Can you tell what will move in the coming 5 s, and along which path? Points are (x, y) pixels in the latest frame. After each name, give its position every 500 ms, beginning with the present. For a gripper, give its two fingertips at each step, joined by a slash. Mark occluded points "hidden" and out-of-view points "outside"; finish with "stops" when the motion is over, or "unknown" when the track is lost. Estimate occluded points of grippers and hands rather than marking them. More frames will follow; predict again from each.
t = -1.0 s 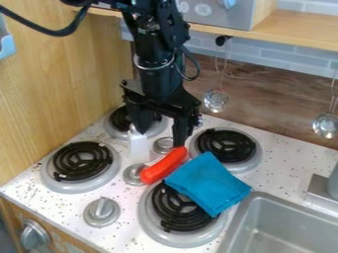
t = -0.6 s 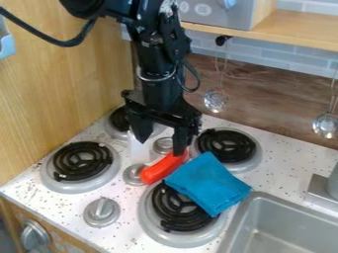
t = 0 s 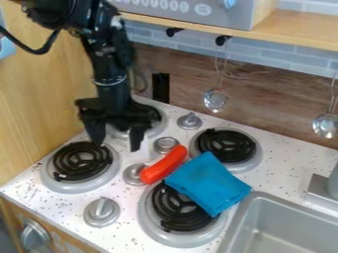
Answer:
white salt shaker with silver cap: (138, 144) (138, 144) (138, 144) (138, 144) (138, 144) (138, 144) (131, 140) (119, 139) (120, 176) (144, 211) (158, 233)
black robot gripper: (98, 145)/(134, 151) (98, 143)/(133, 144) (106, 138)/(140, 137) (120, 138)/(153, 137) (123, 140)/(153, 139) (126, 142)/(149, 141) (117, 139)/(140, 138) (100, 137)/(125, 137) (97, 171)/(124, 172) (121, 204)/(148, 207) (138, 231)/(165, 237)

